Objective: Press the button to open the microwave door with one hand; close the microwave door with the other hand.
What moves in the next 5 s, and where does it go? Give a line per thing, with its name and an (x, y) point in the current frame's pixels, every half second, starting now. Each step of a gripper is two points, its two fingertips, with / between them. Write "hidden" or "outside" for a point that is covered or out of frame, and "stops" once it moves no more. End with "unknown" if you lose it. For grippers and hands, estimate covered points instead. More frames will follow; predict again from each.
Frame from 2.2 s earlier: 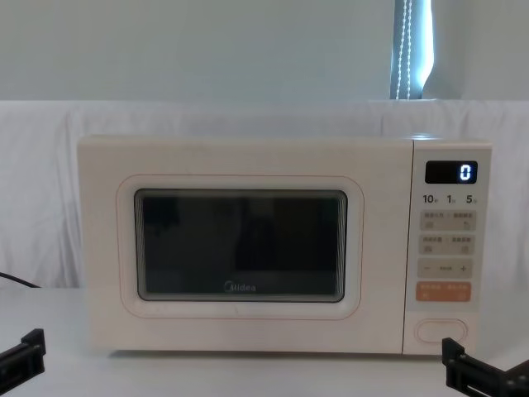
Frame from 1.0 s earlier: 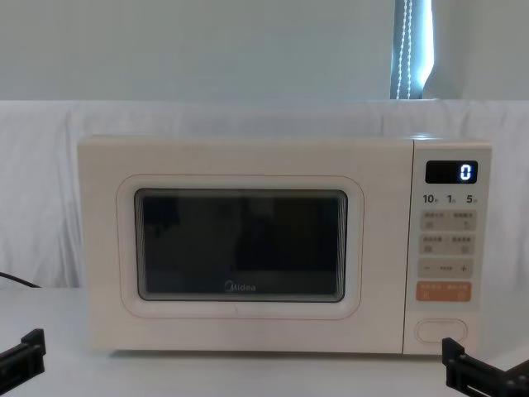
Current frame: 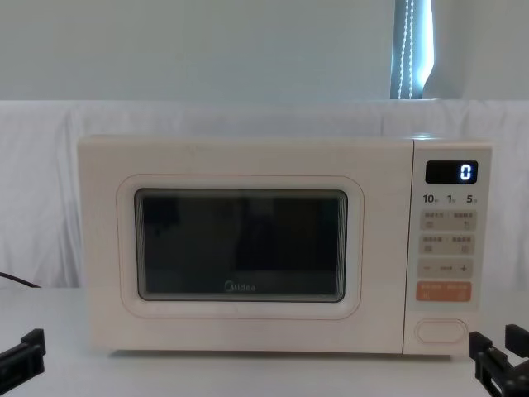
right gripper: (477, 342)/(512, 336) (479, 340)/(506, 336) (482, 339)/(500, 335) (484, 337)/(494, 335) (473, 333)/(483, 331) (461, 332)/(470, 330) (453, 334)/(462, 332) (445, 336)/(454, 335) (440, 336)/(449, 335) stops

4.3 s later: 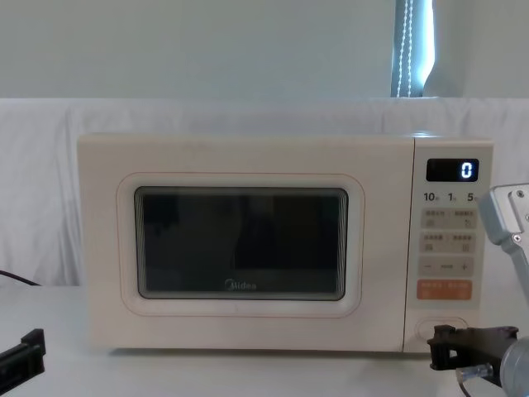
cream microwave door with dark window: (245, 245) (245, 245) (245, 245) (245, 245) (245, 245) (245, 245) (239, 249) (213, 270) (156, 279) (134, 280) (134, 280)
right gripper: (438, 335)/(447, 334) (438, 334)/(446, 333) (437, 333)/(446, 332) (435, 332)/(444, 331) (432, 333)/(441, 332) (434, 333)/(442, 332) (435, 332)/(443, 331) (438, 331)/(446, 330) (447, 334)/(456, 333) (454, 333)/(466, 332) (485, 328)/(508, 324)

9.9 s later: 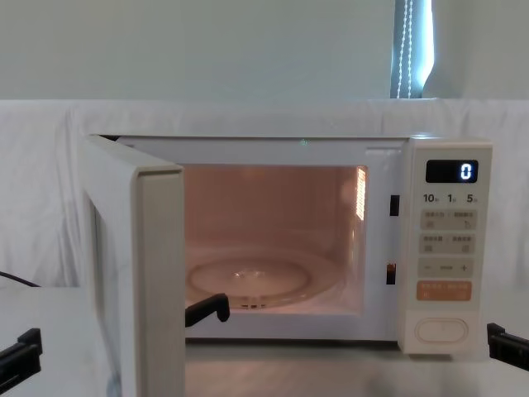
cream microwave door with dark window: (134, 280) (134, 280) (134, 280) (134, 280) (134, 280) (134, 280) (172, 277) (201, 274) (222, 270) (242, 266) (249, 259)
left gripper: (33, 339)/(0, 339) outside outside outside (36, 203)/(27, 204) (65, 213)/(56, 213) (124, 199)/(115, 198) (164, 191)/(155, 190) (190, 187)/(182, 186) (216, 184)/(209, 182) (234, 178)/(226, 177)

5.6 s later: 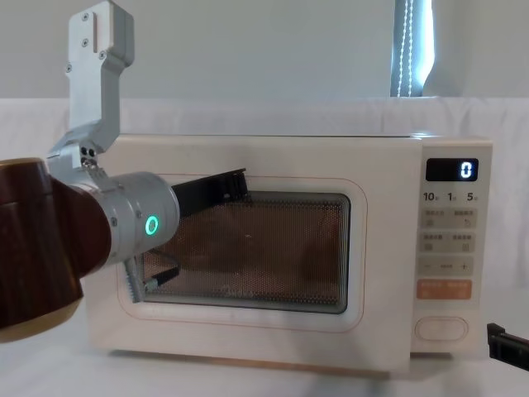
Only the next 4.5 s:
left gripper: (246, 185)/(238, 184) (249, 177)/(242, 176) (252, 176)/(244, 175) (252, 177)/(245, 175) (251, 178)/(243, 177) (246, 171)/(239, 170) (226, 170)/(217, 170) (176, 179)/(145, 178) (130, 234)/(65, 228) (82, 287)/(3, 282)

